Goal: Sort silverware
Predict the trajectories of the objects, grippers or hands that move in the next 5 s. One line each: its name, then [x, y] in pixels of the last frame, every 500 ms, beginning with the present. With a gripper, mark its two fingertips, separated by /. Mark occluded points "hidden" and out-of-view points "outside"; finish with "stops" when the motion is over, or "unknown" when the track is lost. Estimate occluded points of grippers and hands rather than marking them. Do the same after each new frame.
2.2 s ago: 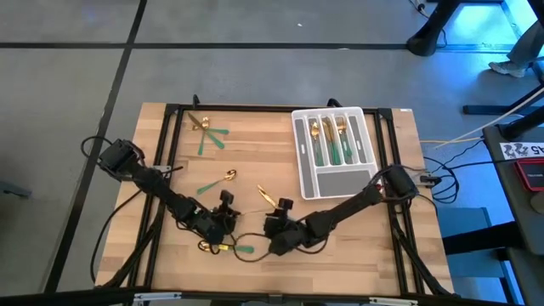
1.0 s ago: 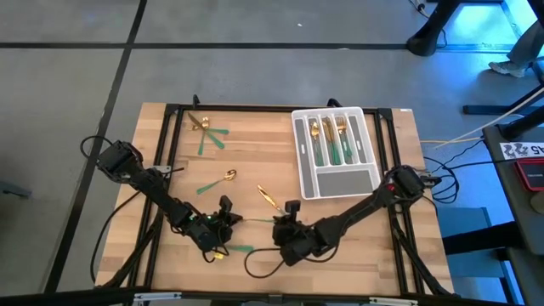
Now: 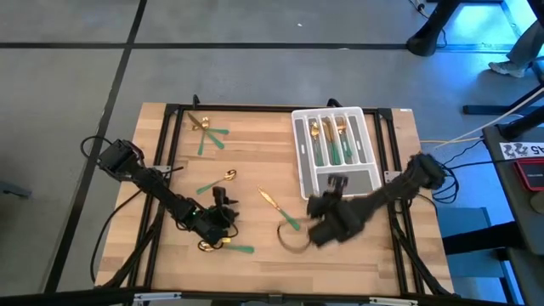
gold knife with green handle: [279, 207] [279, 207] [279, 207] [279, 207] [279, 207] [279, 207] [279, 207] [279, 208] [278, 209] [274, 215] [269, 220]
robot's left gripper: [239, 202]/[240, 212] [239, 202]/[239, 212] [239, 202]/[240, 212] [239, 202]/[240, 212] [238, 202]/[240, 212] [238, 202]/[240, 212] [238, 202]/[240, 212] [240, 203]/[242, 213] [242, 204]/[244, 215] [243, 205]/[245, 216] [245, 213]/[246, 224]
robot's right gripper: [324, 194]/[324, 194] [354, 146]/[354, 146] [355, 144]/[355, 144] [353, 146]/[356, 138] [344, 146]/[348, 137] [321, 160]/[325, 151] [279, 212]/[283, 201] [272, 209]/[277, 200] [274, 213]/[276, 209] [268, 219]/[269, 216] [269, 222]/[271, 212]

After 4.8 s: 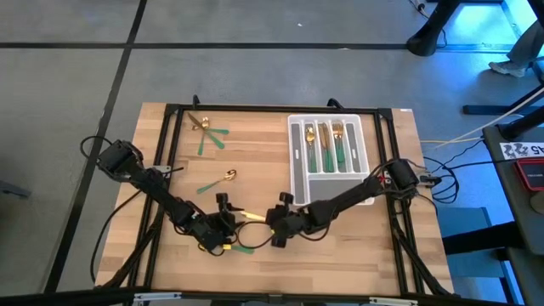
gold knife with green handle: [269, 220] [270, 221] [270, 221] [270, 221] [270, 221] [270, 221] [271, 222] [273, 225] [273, 230] stops
robot's left gripper: [245, 210]/[246, 222] [244, 213]/[246, 224] [244, 209]/[245, 220] [243, 210]/[245, 221] [244, 210]/[246, 222] [245, 211]/[246, 222] [245, 211]/[246, 222] [248, 216]/[249, 227] [251, 222]/[250, 233] [258, 223]/[256, 234] [257, 223]/[256, 227]
robot's right gripper: [264, 221]/[266, 214] [298, 223]/[300, 215] [312, 205]/[314, 200] [312, 203]/[314, 198] [291, 232]/[293, 227] [267, 230]/[268, 221] [273, 230]/[275, 220] [283, 233]/[284, 231] [279, 236]/[279, 235] stops

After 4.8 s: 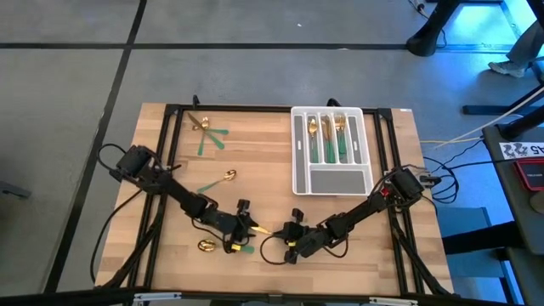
robot's right gripper: [277, 236]/[277, 236] [276, 234]/[276, 234] [279, 240]/[281, 230] [288, 240]/[289, 235] [286, 241]/[286, 241] [286, 241]/[286, 241] [286, 242]/[286, 241] [282, 243]/[284, 235] [287, 247]/[290, 239] [290, 248]/[291, 245] [290, 247]/[290, 247]

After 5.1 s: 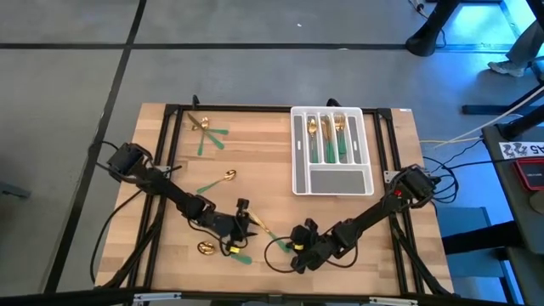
robot's left gripper: [260, 225]/[258, 233] [263, 220]/[261, 229] [261, 217]/[256, 223] [261, 215]/[257, 221] [258, 218]/[253, 223] [255, 216]/[249, 221] [260, 212]/[254, 216] [261, 212]/[258, 216] [263, 213]/[260, 216] [264, 213]/[261, 216] [266, 213]/[265, 217]
robot's right gripper: [290, 246]/[290, 246] [289, 244]/[289, 244] [289, 244]/[289, 243] [289, 243]/[289, 243] [287, 244]/[287, 244] [287, 243]/[287, 243] [287, 243]/[287, 243] [286, 243]/[287, 243] [286, 244]/[286, 243] [277, 249]/[278, 243] [268, 241]/[273, 230]

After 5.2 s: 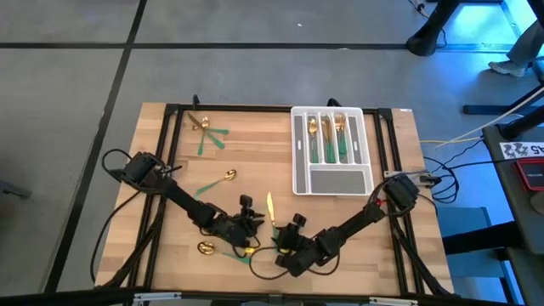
gold knife with green handle: [273, 223] [294, 230] [298, 232] [295, 234] [293, 236] [292, 236] [291, 235] [290, 232] stops
robot's left gripper: [265, 216]/[265, 220] [263, 217]/[264, 221] [262, 216]/[263, 221] [265, 219]/[265, 223] [274, 230]/[272, 239] [279, 222]/[275, 232] [274, 222]/[271, 229] [271, 225]/[271, 228] [271, 227]/[271, 228] [272, 232]/[272, 233] [267, 237]/[267, 238]
robot's right gripper: [272, 238]/[276, 229] [295, 241]/[299, 232] [293, 237]/[300, 226] [297, 233]/[297, 232] [295, 236]/[296, 236] [291, 237]/[292, 234] [288, 232]/[289, 229] [287, 232]/[288, 227] [278, 234]/[278, 223] [280, 231]/[280, 223] [288, 233]/[289, 225]

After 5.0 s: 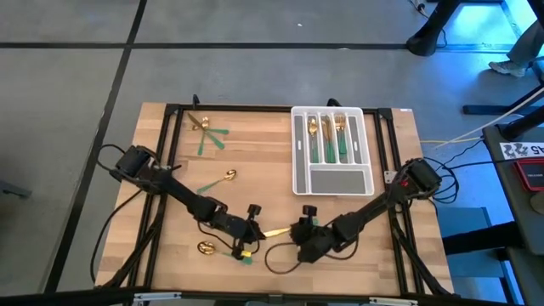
robot's left gripper: [267, 237]/[267, 238] [267, 240]/[267, 240] [269, 241]/[268, 244] [271, 228]/[265, 238] [270, 222]/[265, 228] [270, 218]/[266, 225] [268, 218]/[265, 226] [267, 219]/[265, 228] [267, 219]/[265, 228] [270, 225]/[268, 234] [271, 220]/[268, 228]
robot's right gripper: [288, 233]/[289, 225] [291, 232]/[291, 226] [289, 234]/[290, 232] [289, 236]/[289, 235] [287, 237]/[287, 236] [285, 236]/[285, 235] [288, 237]/[288, 235] [306, 246]/[309, 238] [309, 247]/[312, 240] [308, 242]/[310, 239] [307, 242]/[309, 239]

